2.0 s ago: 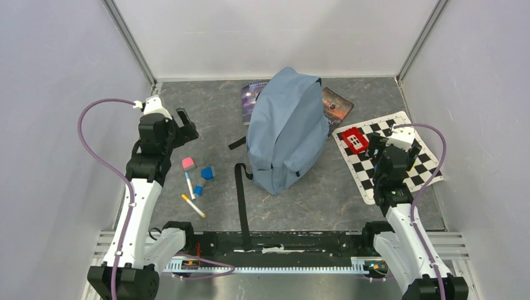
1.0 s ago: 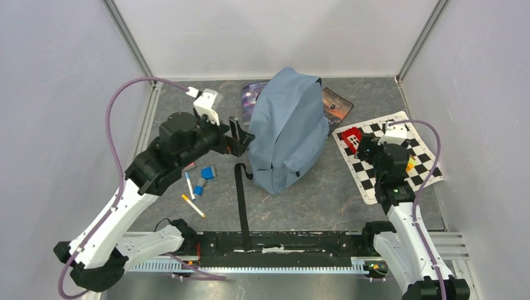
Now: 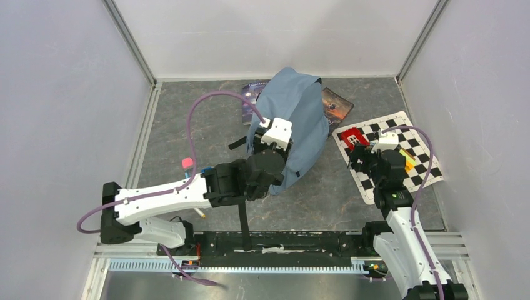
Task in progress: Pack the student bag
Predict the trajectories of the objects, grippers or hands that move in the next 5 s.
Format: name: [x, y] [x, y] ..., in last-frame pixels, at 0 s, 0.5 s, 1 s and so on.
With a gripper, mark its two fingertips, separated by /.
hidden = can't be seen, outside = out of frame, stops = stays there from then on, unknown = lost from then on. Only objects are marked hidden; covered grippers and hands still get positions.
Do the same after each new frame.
blue backpack: [287, 132] [284, 134] [271, 143] [268, 143] [267, 143] [272, 142] [286, 139] [292, 138] [290, 138] [276, 135] [267, 131]
robot's left gripper: [270, 134]/[283, 139] [262, 132]/[262, 132] [241, 143]/[241, 143] [233, 142]/[233, 142] [233, 143]/[233, 143] [237, 143]/[237, 143] [240, 124]/[244, 126] [222, 126]/[248, 136] [245, 132]/[252, 134] [226, 123]/[226, 123] [221, 124]/[221, 124]
robot's right gripper: [350, 153]/[374, 154] [341, 146]/[363, 143] [323, 151]/[339, 139] [312, 139]/[326, 125] [300, 111]/[314, 94] [303, 104]/[305, 101] [326, 104]/[326, 104] [338, 113]/[338, 113] [337, 113]/[337, 113] [325, 134]/[345, 124] [320, 168]/[333, 160]

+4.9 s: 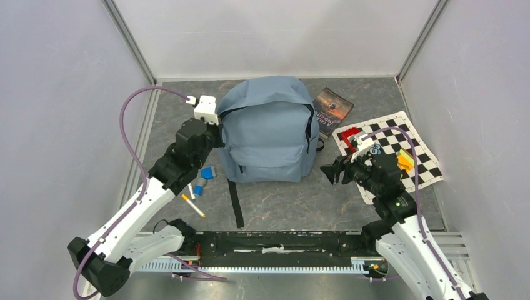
robot's left gripper: [221, 123]/[221, 123] [222, 125]/[222, 125] [222, 125]/[222, 125] [223, 126]/[223, 126] [223, 126]/[223, 126] [224, 126]/[224, 126] [226, 126]/[226, 126] [228, 127]/[228, 127] [231, 127]/[231, 127] [234, 128]/[234, 128] [235, 127]/[235, 127]
robot's right gripper: [320, 167]/[334, 159] [310, 161]/[319, 154] [304, 155]/[309, 150] [310, 155]/[317, 149] [304, 141]/[309, 134] [307, 136]/[314, 128] [310, 128]/[317, 121] [317, 118]/[319, 116] [317, 114]/[319, 113] [313, 114]/[319, 110] [324, 102]/[324, 102]

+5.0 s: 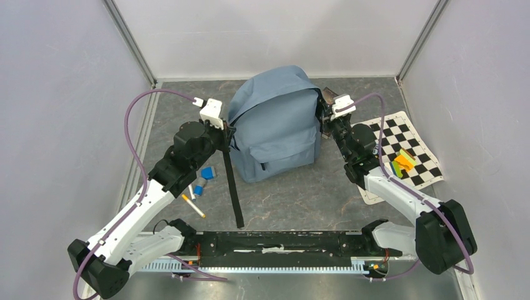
robot's right gripper: [324, 102]/[324, 102] [323, 106]/[323, 106] [324, 106]/[324, 106] [319, 105]/[328, 100] [320, 124]/[337, 111] [323, 113]/[329, 108] [330, 112]/[330, 112] [333, 110]/[333, 109] [330, 97]/[330, 97] [327, 85]/[327, 85] [308, 85]/[308, 85]

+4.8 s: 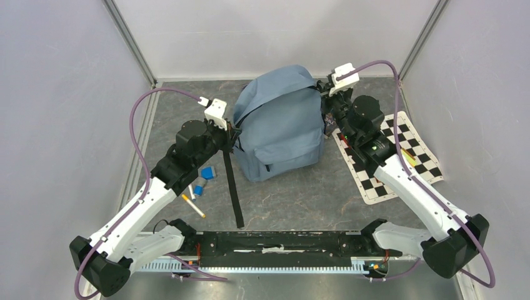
robot's left gripper: [241, 129]/[241, 129] [243, 130]/[243, 130] [241, 129]/[241, 129] [244, 131]/[244, 131] [242, 131]/[248, 134] [239, 96]/[260, 114] [271, 97]/[286, 116] [277, 84]/[289, 98] [285, 87]/[285, 88] [286, 94]/[286, 94] [277, 92]/[277, 92]
robot's right gripper: [318, 82]/[318, 82] [296, 89]/[296, 89] [310, 90]/[310, 90] [295, 97]/[295, 97] [280, 106]/[280, 106] [299, 113]/[299, 113] [304, 112]/[304, 112] [306, 112]/[306, 112] [308, 111]/[308, 111] [307, 95]/[307, 95] [278, 106]/[278, 106]

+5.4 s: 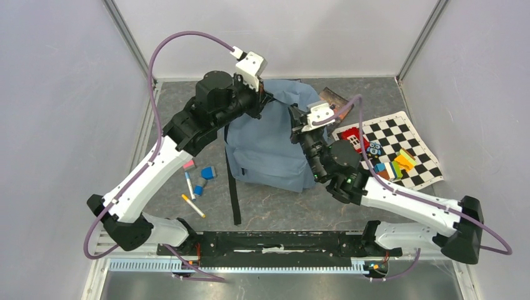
robot's left gripper: [273, 95]/[273, 95] [268, 99]/[269, 99] [248, 96]/[269, 113] [280, 142]/[296, 150] [292, 130]/[309, 133] [300, 123]/[302, 124] [299, 123]/[299, 123] [296, 122]/[296, 122] [277, 112]/[277, 112] [246, 103]/[246, 103] [244, 119]/[244, 119]
robot's right gripper: [288, 105]/[288, 105] [280, 122]/[300, 105] [317, 110]/[347, 95] [312, 144]/[336, 129] [310, 147]/[334, 131] [309, 150]/[332, 135] [308, 143]/[331, 124] [299, 126]/[317, 110] [309, 118]/[309, 118] [315, 117]/[315, 117] [300, 120]/[320, 103]

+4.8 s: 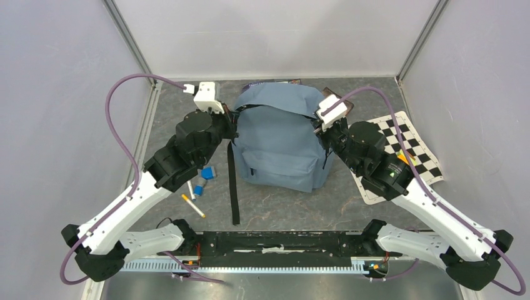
robot's left gripper: [238, 112]/[238, 112] [247, 120]/[247, 120] [246, 121]/[246, 121] [232, 131]/[232, 131] [231, 152]/[231, 152] [226, 151]/[244, 151] [241, 126]/[258, 138] [252, 121]/[271, 134] [252, 119]/[268, 130] [257, 131]/[257, 131] [239, 161]/[241, 162]
robot's right gripper: [312, 119]/[317, 115] [285, 112]/[305, 90] [278, 109]/[286, 99] [290, 98]/[290, 98] [292, 98]/[292, 98] [294, 99]/[300, 94] [296, 115]/[314, 101] [295, 116]/[313, 102] [296, 116]/[313, 103] [299, 109]/[307, 103] [306, 99]/[308, 99]

